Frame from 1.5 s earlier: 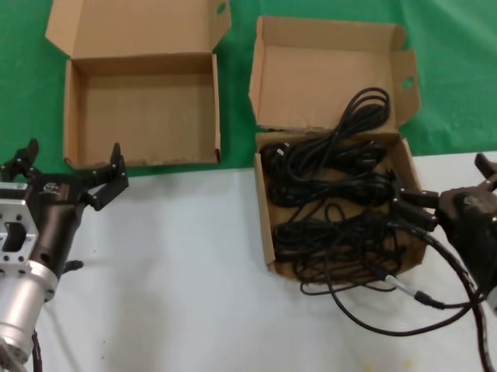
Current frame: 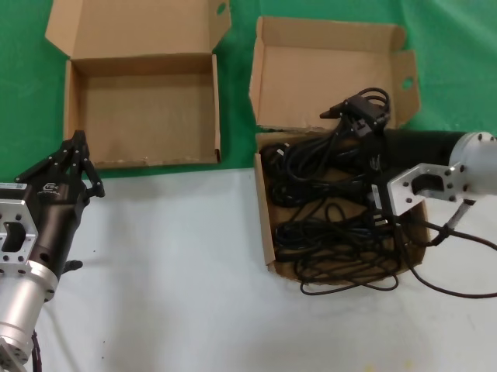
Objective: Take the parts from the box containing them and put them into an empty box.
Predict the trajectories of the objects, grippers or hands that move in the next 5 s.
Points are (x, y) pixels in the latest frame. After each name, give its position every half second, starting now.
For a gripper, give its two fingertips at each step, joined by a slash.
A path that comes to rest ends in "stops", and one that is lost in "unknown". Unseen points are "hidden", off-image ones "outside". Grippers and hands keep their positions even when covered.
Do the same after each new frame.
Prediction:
bundled black power cord: (329, 138) (329, 138) (308, 120) (281, 98) (254, 76) (203, 67) (156, 81) (150, 118) stops
robot's left gripper: (74, 132)/(85, 133) (77, 132)/(82, 133) (77, 132)/(82, 133) (77, 132)/(82, 133) (77, 132)/(82, 133) (77, 132)/(82, 133) (77, 132)/(82, 133) (77, 132)/(82, 133) (77, 132)/(82, 133) (75, 133)/(83, 133) (64, 136)/(89, 137)
robot's right gripper: (344, 191)/(325, 121) (331, 178)/(316, 125) (315, 162)/(308, 135) (307, 148)/(305, 136) (248, 86)/(247, 79) (170, 59)/(168, 51) (151, 64)/(149, 54) (170, 36)/(171, 4) (230, 47)/outside (246, 84)/(292, 7) (269, 103)/(332, 33)

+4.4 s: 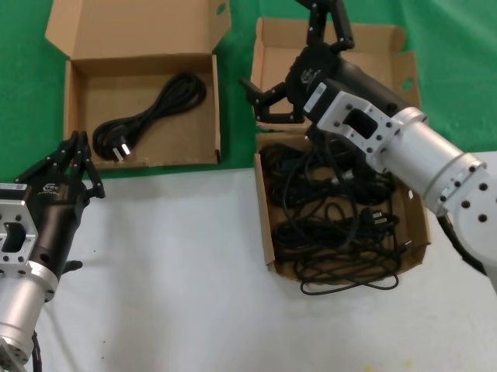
robot's left gripper: (76, 133)/(82, 133) (67, 136)/(88, 136) (48, 141)/(100, 143) (32, 148)/(108, 151) (24, 154)/(110, 156) stops
robot's right gripper: (243, 79)/(284, 5) (264, 100)/(324, 26) (291, 116)/(363, 58) (322, 135)/(400, 94) (357, 158)/(436, 133) (384, 177)/(464, 164) stops

